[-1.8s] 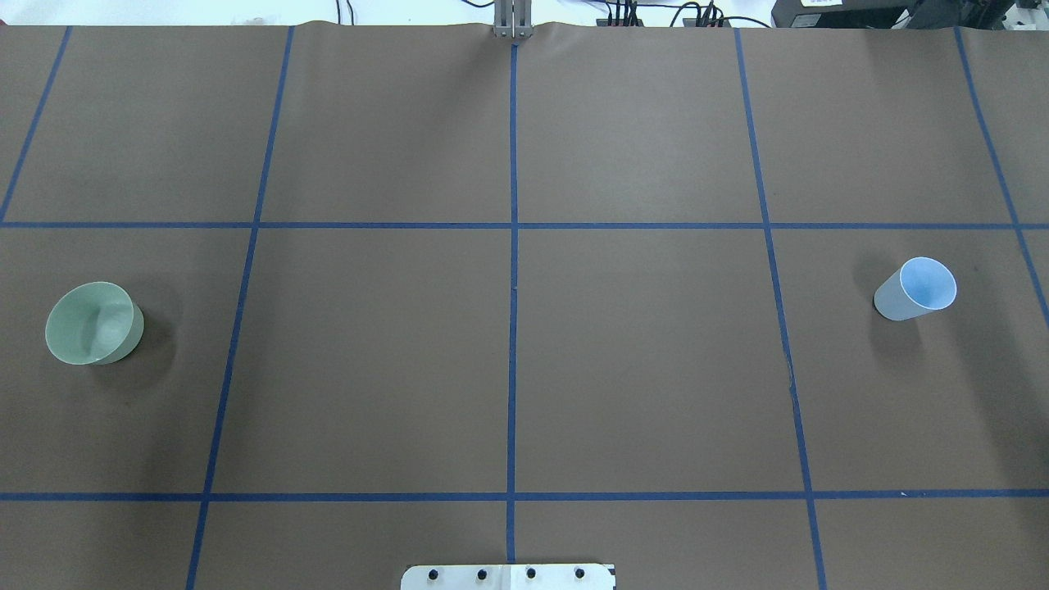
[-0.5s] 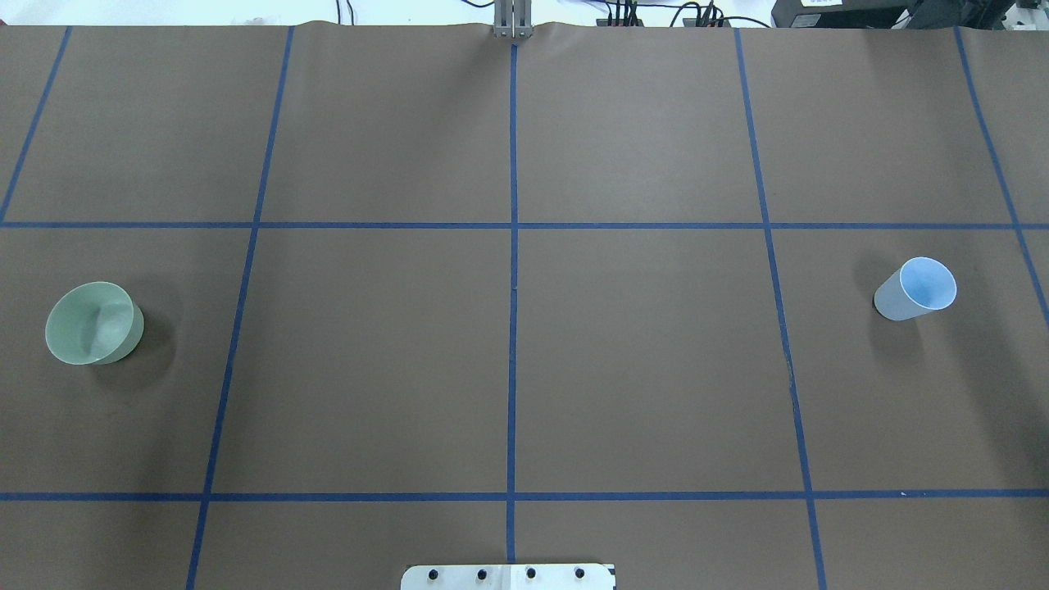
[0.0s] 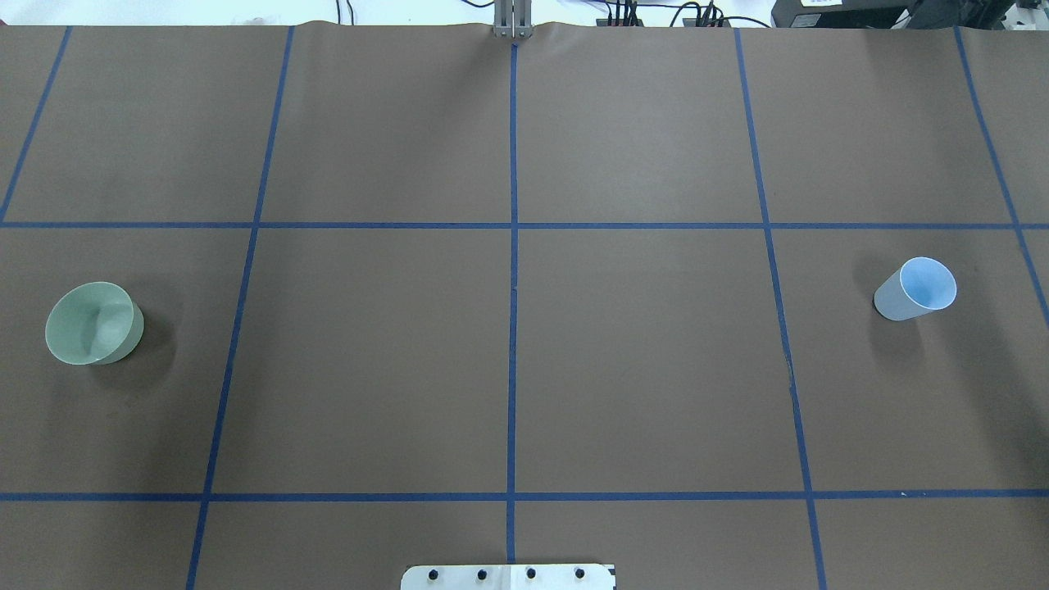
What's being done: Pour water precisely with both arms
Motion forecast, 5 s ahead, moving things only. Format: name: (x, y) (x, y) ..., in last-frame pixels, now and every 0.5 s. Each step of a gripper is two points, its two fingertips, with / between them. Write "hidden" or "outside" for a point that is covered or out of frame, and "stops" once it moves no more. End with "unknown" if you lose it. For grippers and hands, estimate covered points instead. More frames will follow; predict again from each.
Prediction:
pale green bowl: (95, 323) (95, 323) (95, 323) (95, 323) (93, 326) (96, 326) (185, 247) (274, 167) (384, 164) (491, 216) (521, 246)
robot's left gripper: outside outside outside/(51, 297) (7, 314)/(67, 309) (44, 324)/(85, 321) (51, 333)/(54, 333) (43, 281)/(45, 281) (174, 159)/(175, 158) (369, 182)/(370, 181) (455, 235)/(456, 234) (483, 263)/(486, 261)

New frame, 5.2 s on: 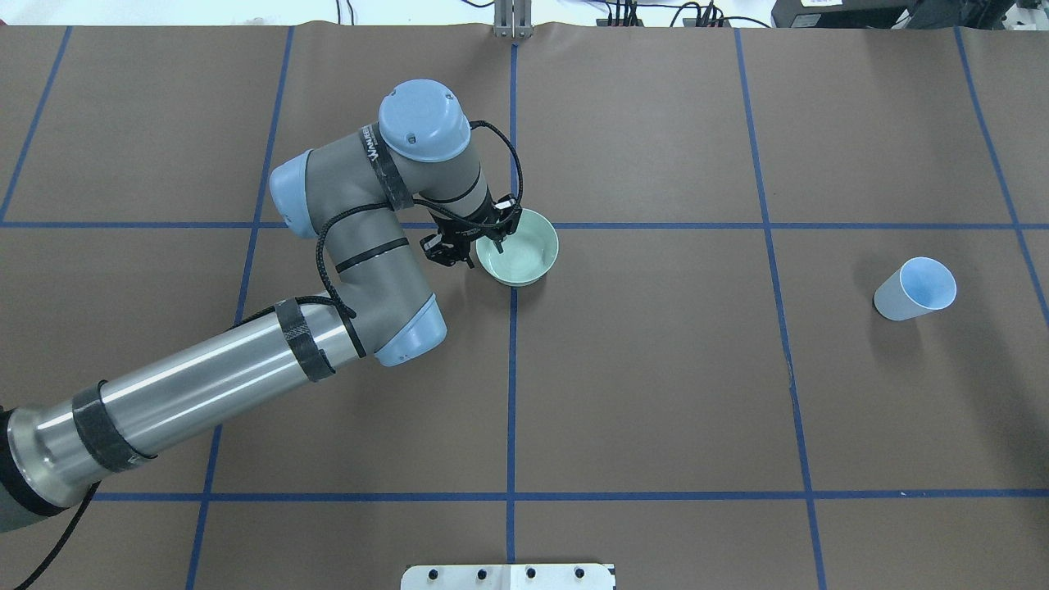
robot's left gripper: (472, 258)/(493, 247) (425, 179)/(480, 145) (416, 149)/(472, 112) (366, 163)/(426, 132) (272, 186)/(341, 170) (250, 192)/(319, 179) (230, 196)/(300, 186) (228, 196)/(298, 187) (226, 197)/(296, 188) (205, 195)/(276, 189) (201, 195)/(271, 190)
robot's right gripper: outside outside (1046, 194)/outside (985, 270)/outside (945, 300)/(1020, 306) (914, 325)/(985, 329) (902, 325)/(968, 329) (890, 320)/(956, 320) (882, 316)/(948, 314) (886, 308)/(951, 303) (877, 292)/(941, 286)

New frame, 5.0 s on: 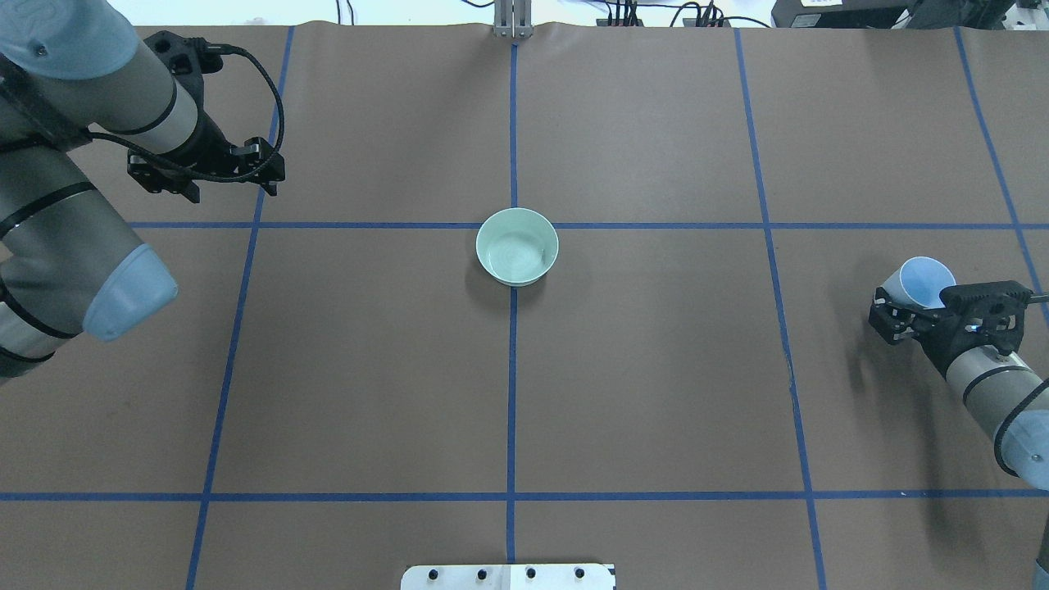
light blue cup: (916, 288) (912, 278) (904, 254) (895, 213) (820, 159) (716, 137) (634, 168) (610, 187) (587, 205) stops
robot's left gripper: (201, 195)/(272, 190) (200, 196)/(271, 190) (200, 197)/(270, 190) (197, 193)/(267, 187) (160, 174)/(232, 173) (104, 172)/(176, 176) (38, 158)/(112, 168) (18, 152)/(93, 163) (14, 154)/(89, 164) (11, 159)/(85, 170) (8, 165)/(82, 175)
robot's right gripper: (878, 293)/(942, 287) (872, 284)/(936, 278) (872, 261)/(920, 256) (856, 222)/(902, 216) (781, 175)/(825, 162) (680, 153)/(721, 128) (608, 196)/(646, 166) (599, 221)/(631, 183) (587, 239)/(613, 197) (588, 237)/(604, 190) (587, 235)/(597, 187)

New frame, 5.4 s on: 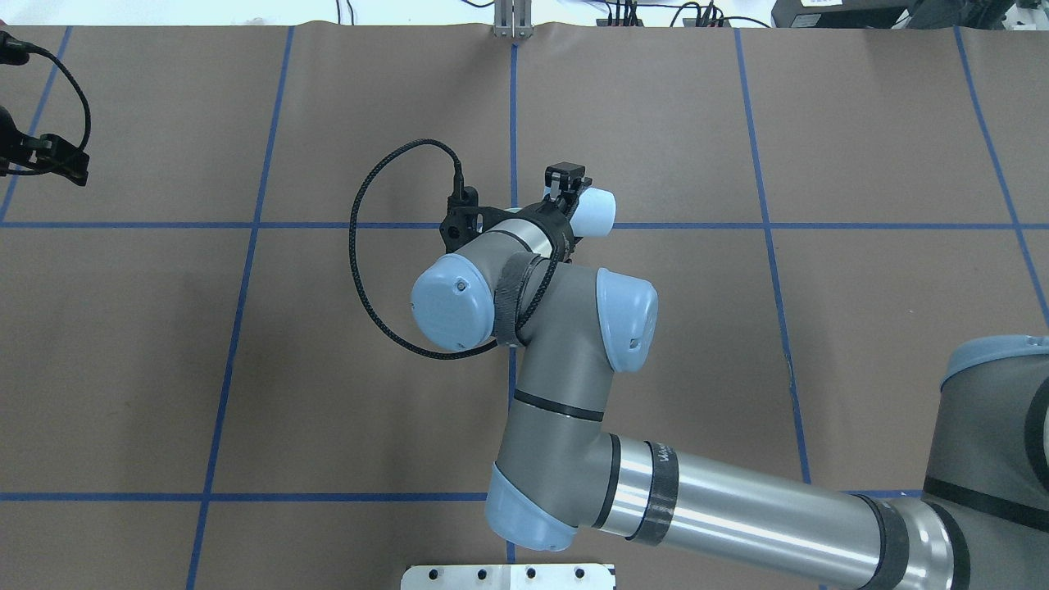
light blue cup: (579, 210) (574, 209) (570, 209) (564, 213) (566, 202) (638, 182) (760, 192) (889, 211) (972, 238) (986, 236) (998, 235)
robot's right gripper: (576, 232)/(582, 184) (576, 227)/(576, 181) (573, 226)/(573, 179) (558, 236)/(567, 190) (552, 227)/(578, 187) (611, 208)/(653, 178) (722, 200)/(772, 185) (854, 224)/(905, 215) (933, 242)/(982, 235) (958, 238)/(1007, 231) (956, 240)/(1006, 234)

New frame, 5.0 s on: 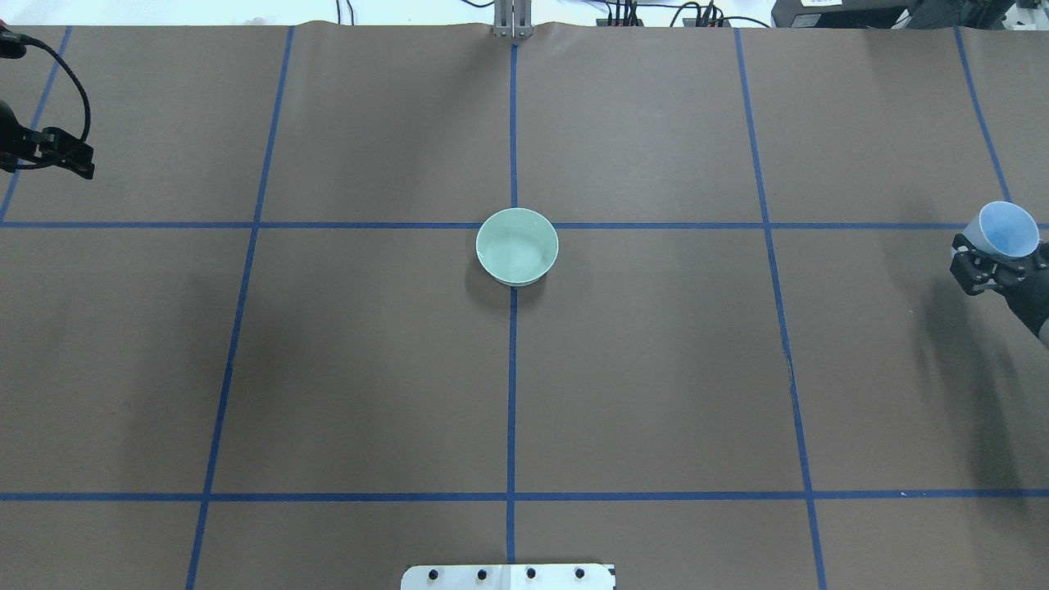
light blue cup: (998, 234) (992, 243) (986, 251) (980, 252) (979, 264) stops
robot's left gripper: (16, 164)/(87, 172) (19, 162)/(90, 170) (20, 161)/(91, 168) (20, 160)/(91, 169) (20, 160)/(91, 169) (20, 159)/(91, 168) (20, 157)/(91, 166) (43, 138)/(114, 144) (172, 125)/(237, 110) (341, 200)/(404, 177) (432, 258)/(491, 238)
robot's right gripper: (957, 239)/(1006, 233) (949, 250)/(997, 244) (947, 258)/(995, 251) (941, 259)/(988, 252) (937, 263)/(999, 253) (958, 258)/(1020, 247) (989, 221)/outside (1040, 115)/outside outside outside outside

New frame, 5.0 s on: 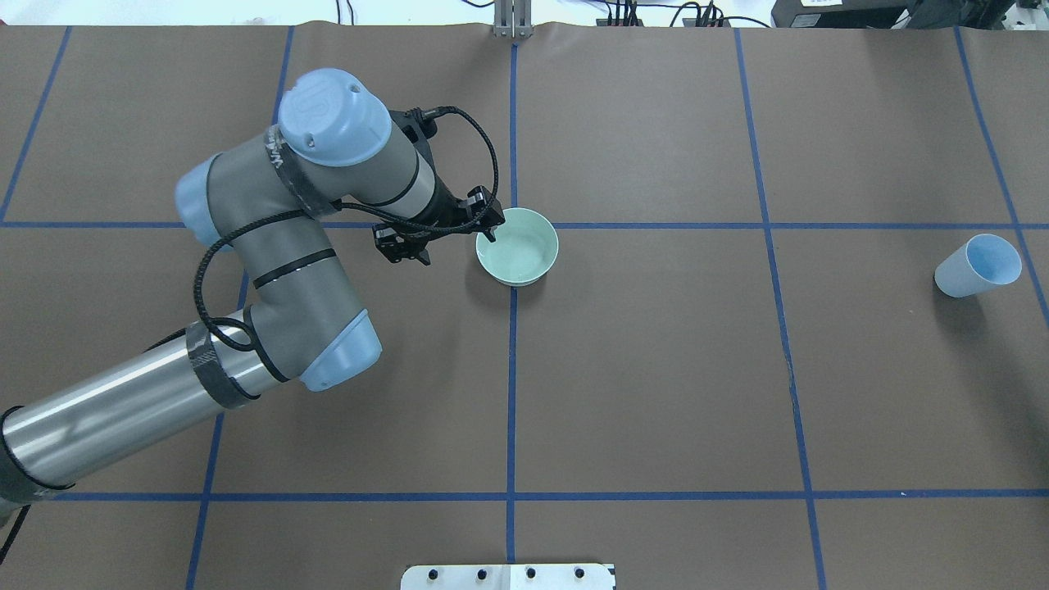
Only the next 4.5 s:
pale green bowl: (518, 247) (518, 247) (518, 247) (513, 232) (503, 202) (371, 226) (221, 259) (178, 283) (152, 301) (152, 303)
robot's left gripper: (428, 256)/(487, 236) (454, 258)/(510, 239) (460, 261)/(506, 247) (480, 260)/(488, 257) (469, 222)/(471, 221) (344, 218)/(345, 217) (187, 257)/(189, 258) (125, 292)/(127, 292) (120, 300)/(122, 300) (101, 288)/(135, 291)

